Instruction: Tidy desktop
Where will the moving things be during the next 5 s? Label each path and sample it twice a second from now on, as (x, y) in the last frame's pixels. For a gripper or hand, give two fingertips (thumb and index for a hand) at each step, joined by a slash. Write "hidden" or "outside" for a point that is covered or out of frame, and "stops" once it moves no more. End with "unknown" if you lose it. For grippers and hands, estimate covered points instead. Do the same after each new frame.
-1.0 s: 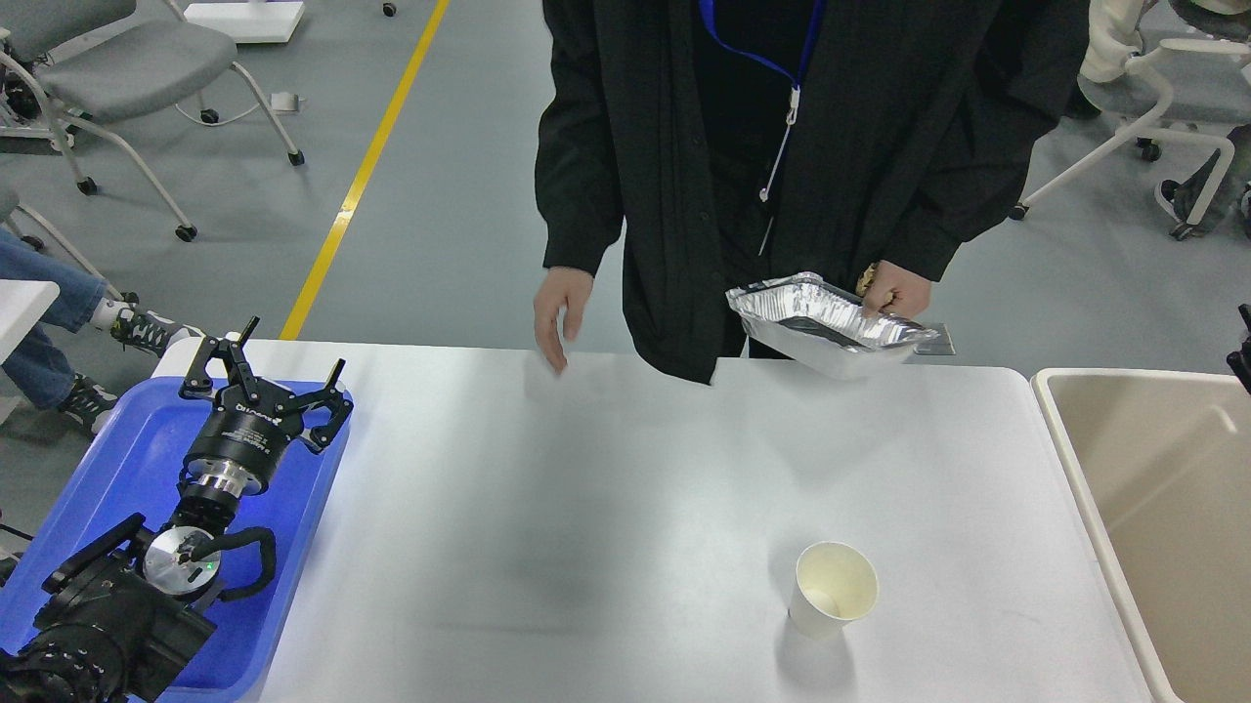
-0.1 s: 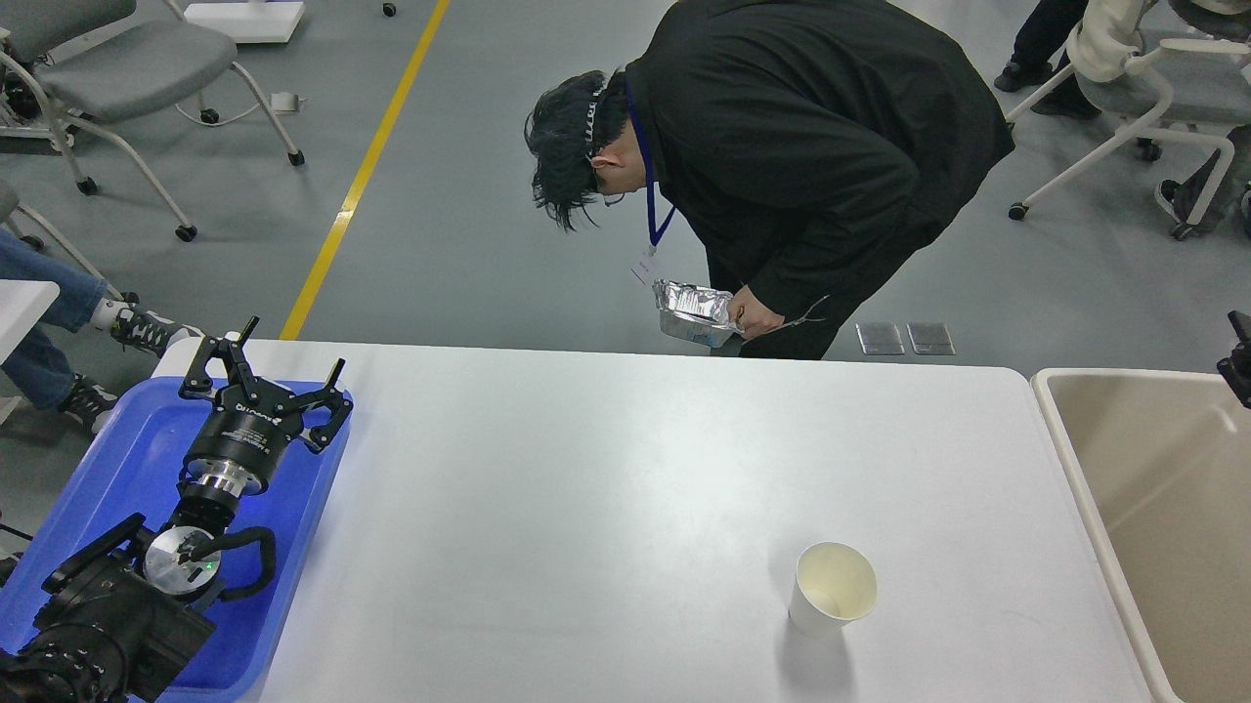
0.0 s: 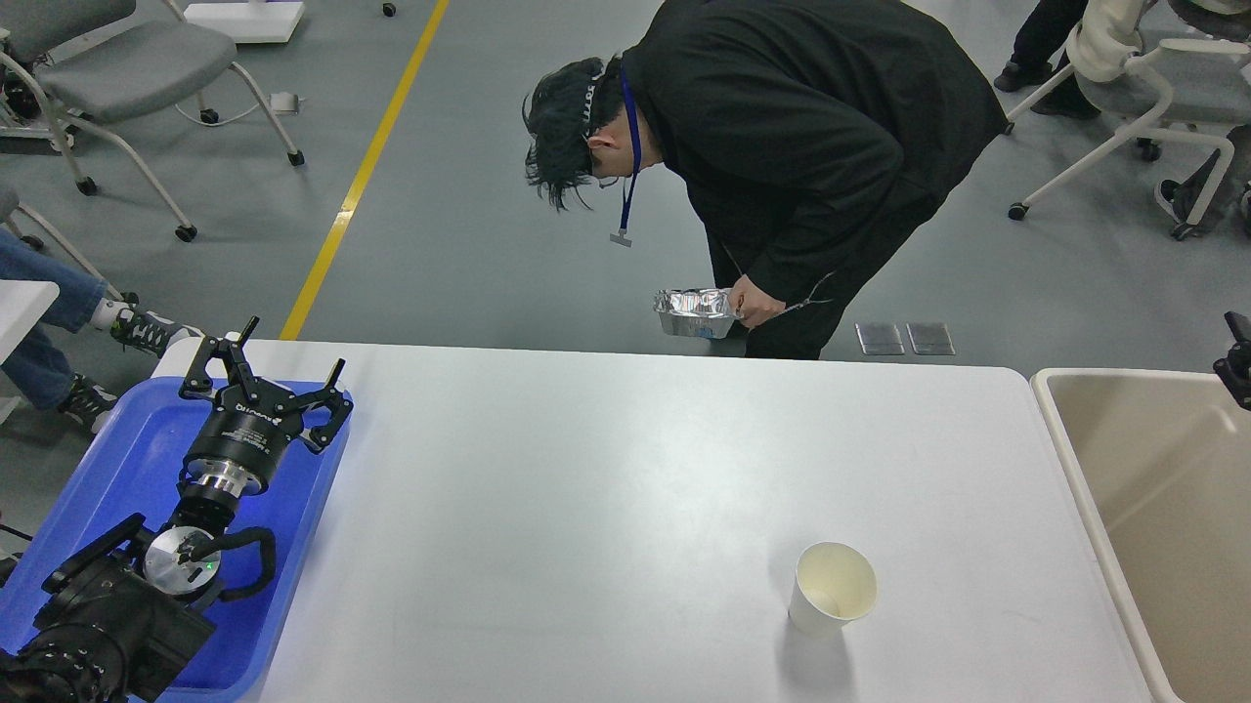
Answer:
white paper cup: (833, 588) (833, 588) (833, 588) (833, 588) (833, 588) (833, 588) (833, 588) (833, 588) (833, 587) (839, 570) (846, 553)
aluminum foil tray: (698, 311) (655, 195) (545, 66) hidden hidden hidden hidden hidden hidden hidden hidden
hand on the right: (731, 309)/(739, 320) (690, 192)/(698, 205) (575, 84)/(581, 100) outside outside outside outside outside outside outside outside
robot's right gripper: outside/(1249, 304) outside/(1217, 283) (1219, 153)/(1165, 232) (954, 219)/(994, 268) (829, 357)/(890, 357) (806, 494)/(864, 470) (832, 570)/(886, 538) (833, 584)/(881, 556) (820, 564)/(851, 543) (850, 550)/(850, 550) (854, 545)/(854, 545)

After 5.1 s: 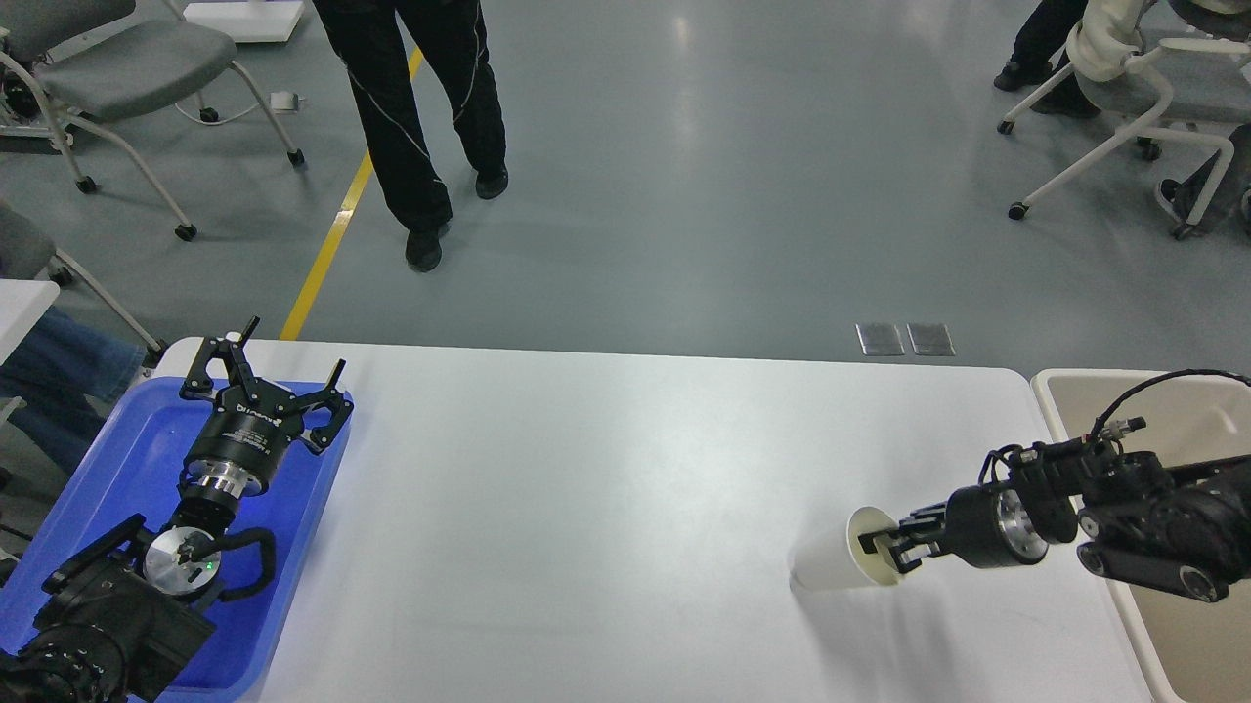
white paper cup: (846, 551) (800, 421) (840, 211) (1083, 125) hidden hidden (1218, 500) hidden hidden hidden hidden
robot's right gripper: (852, 539)/(852, 539) (802, 411)/(802, 411) (855, 189)/(855, 189) (1139, 132)/(1139, 132) outside outside (1231, 487)/outside (1226, 476)/outside outside outside outside/(1238, 12)

